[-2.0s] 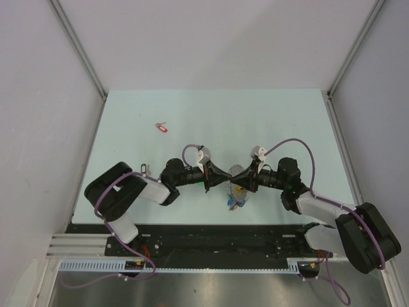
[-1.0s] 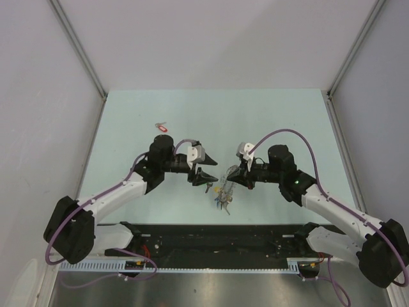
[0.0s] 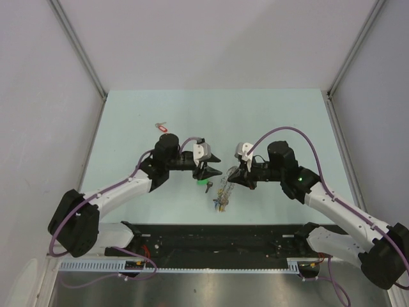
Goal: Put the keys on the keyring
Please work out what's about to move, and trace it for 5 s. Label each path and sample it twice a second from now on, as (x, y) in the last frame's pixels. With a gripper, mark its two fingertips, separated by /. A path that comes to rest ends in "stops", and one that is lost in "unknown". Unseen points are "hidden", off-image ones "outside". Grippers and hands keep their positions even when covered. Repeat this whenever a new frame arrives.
large metal keyring with keys: (226, 188) (227, 187) (229, 184) (227, 187) (226, 188) (227, 189) (226, 190) (226, 183) (225, 173) (213, 147) (177, 129)
robot's left gripper: (221, 162)/(222, 173) (224, 167)/(225, 178) (226, 170)/(226, 182) (224, 170)/(223, 180) (227, 176)/(226, 180) (227, 181)/(227, 183) (228, 182)/(227, 184) (228, 184)/(228, 184) (229, 172)/(229, 172) (213, 136)/(213, 136) (178, 115)/(178, 115)
robot's right gripper: (228, 179)/(228, 179) (230, 176)/(230, 176) (232, 173)/(232, 173) (230, 178)/(230, 178) (229, 180)/(229, 180) (229, 181)/(229, 181) (229, 182)/(229, 182) (228, 183)/(228, 183) (232, 178)/(236, 166) (237, 168)/(246, 157) (222, 180)/(229, 173)

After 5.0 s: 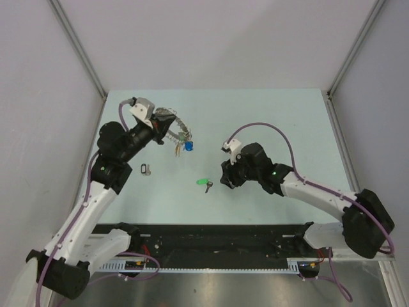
large metal keyring with keys: (174, 128) (168, 142) (164, 146) (164, 146) (166, 145) (168, 148) (183, 156) (180, 154) stops
key with green tag: (205, 184) (205, 184) (205, 184) (205, 184) (209, 182) (218, 176) (221, 170) (224, 178) (231, 181) (237, 184) (240, 185)
robot's left gripper: (174, 116)/(174, 116) (162, 128)/(162, 128) (161, 133)/(161, 133) (161, 133)/(161, 133) (161, 134)/(161, 134) (167, 136)/(167, 136) (180, 145)/(180, 145) (176, 142)/(176, 142) stops
robot's right gripper: (221, 180)/(227, 175) (210, 174)/(214, 171) (208, 178)/(211, 176) (210, 180)/(210, 180) (214, 175)/(214, 175) (221, 171)/(221, 171) (224, 167)/(224, 167) (224, 176)/(224, 176) (237, 180)/(237, 180) (246, 183)/(251, 183) (241, 182)/(245, 181)

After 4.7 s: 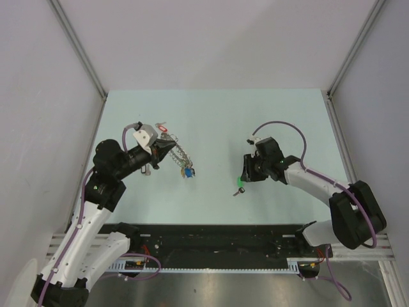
large metal keyring with keys: (178, 155) (178, 155) (178, 155) (178, 155) (180, 155) (186, 159) (198, 167) (208, 174) (208, 181) stops
key with green tag: (240, 185) (240, 185) (240, 185) (240, 185) (236, 178) (233, 167) (227, 162) (220, 169) (217, 173) (215, 177) (214, 178)
robot's left gripper: (175, 142)/(175, 142) (175, 142)/(175, 142) (175, 142)/(175, 142) (175, 142)/(175, 142) (176, 143)/(176, 143) (182, 148)/(182, 148) (197, 157)/(197, 157) (208, 164)/(208, 164) (205, 173)/(205, 173) stops
robot's right gripper: (242, 179)/(247, 178) (242, 185)/(245, 185) (241, 186)/(243, 185) (241, 185)/(242, 184) (242, 183)/(242, 183) (232, 160)/(232, 160) (225, 157)/(225, 157) (221, 164)/(221, 164) (217, 168)/(217, 168) (215, 172)/(215, 172) (214, 174)/(214, 174)

